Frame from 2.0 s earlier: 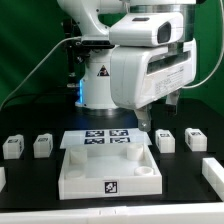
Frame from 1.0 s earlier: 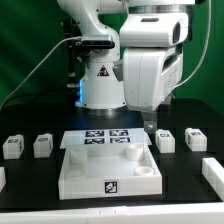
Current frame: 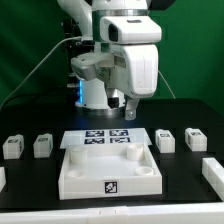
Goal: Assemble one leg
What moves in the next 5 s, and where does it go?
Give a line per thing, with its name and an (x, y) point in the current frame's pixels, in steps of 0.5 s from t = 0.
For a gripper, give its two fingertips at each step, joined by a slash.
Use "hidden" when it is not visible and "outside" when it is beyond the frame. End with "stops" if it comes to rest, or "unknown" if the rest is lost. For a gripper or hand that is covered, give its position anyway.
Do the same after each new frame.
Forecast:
white square tabletop: (110, 170) (110, 170) (110, 170) (110, 171) (114, 174) (118, 175) (135, 179) (158, 184) (169, 187) stops
gripper: (128, 117)/(114, 108) (110, 130)/(100, 119) (103, 155)/(98, 140) (105, 164)/(101, 147) (103, 156)/(103, 154) (103, 156)/(102, 155) (124, 159)/(123, 157) (154, 168)/(153, 166) (158, 171)/(158, 168) (161, 179)/(156, 160) (163, 180)/(158, 160)

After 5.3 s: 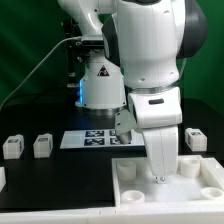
white table leg with tags: (196, 139) (196, 139) (196, 139) (196, 139) (196, 139) (196, 139) (196, 139) (196, 139) (196, 139) (198, 139) (200, 132)
gripper: (162, 180)/(157, 160) (169, 153)/(173, 137) (183, 149)/(192, 135) (188, 141)/(213, 132) (189, 138)/(220, 132) (191, 133)/(222, 130) (191, 138)/(221, 134) (189, 139)/(218, 132) (188, 141)/(216, 135) (193, 140)/(209, 137) (195, 140)/(207, 137)

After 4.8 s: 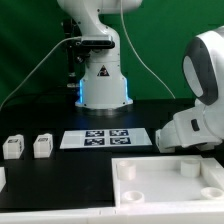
white table leg with tags: (201, 139) (200, 122) (198, 105) (197, 93) (198, 103) (205, 104) (213, 108) (215, 134) (217, 156) (218, 161) (216, 161)
gripper: (195, 140)/(207, 137) (195, 140)/(207, 137) (201, 121)/(215, 117) (188, 88)/(203, 85) (189, 90)/(205, 87) (203, 102)/(221, 99) (204, 103)/(222, 100) (215, 132)/outside (209, 157)/outside (209, 162)/outside (211, 158)/outside

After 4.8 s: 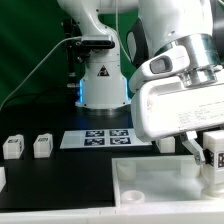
white table leg with tags: (217, 161) (215, 160) (213, 163) (213, 167) (212, 167) (210, 167) (208, 166) (208, 166) (208, 166) (209, 166) (210, 165)
gripper: (209, 162)/outside (208, 159)/outside (205, 163)/(222, 159) (204, 168)/(222, 164) (203, 168)/(222, 164) (192, 170)/outside (192, 171)/outside (187, 161)/outside (197, 162)/outside (207, 162)/outside (205, 163)/outside

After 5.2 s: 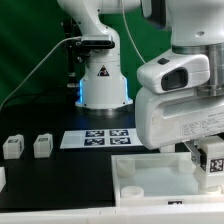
white table leg with tags: (211, 165) (209, 167) (212, 167) (212, 167) (211, 167) (211, 168) (211, 168) (212, 168) (214, 169) stops
gripper: (205, 163)/outside (200, 165)/(222, 167) (212, 162)/outside (222, 164)/(222, 179) (213, 160)/outside (202, 166)/outside (193, 171)/outside (203, 168)/(222, 170) (216, 168)/outside (217, 167)/outside (205, 162)/outside

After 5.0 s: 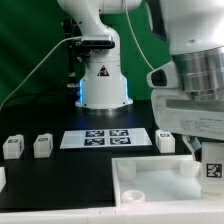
gripper: (205, 162)/outside (195, 171)/outside (204, 170)/outside (208, 170)/(222, 176) (215, 170)/(218, 180) (204, 167)/outside (197, 172)/outside (206, 172)/outside (212, 172)/outside (218, 173)/(220, 183) (199, 170)/outside

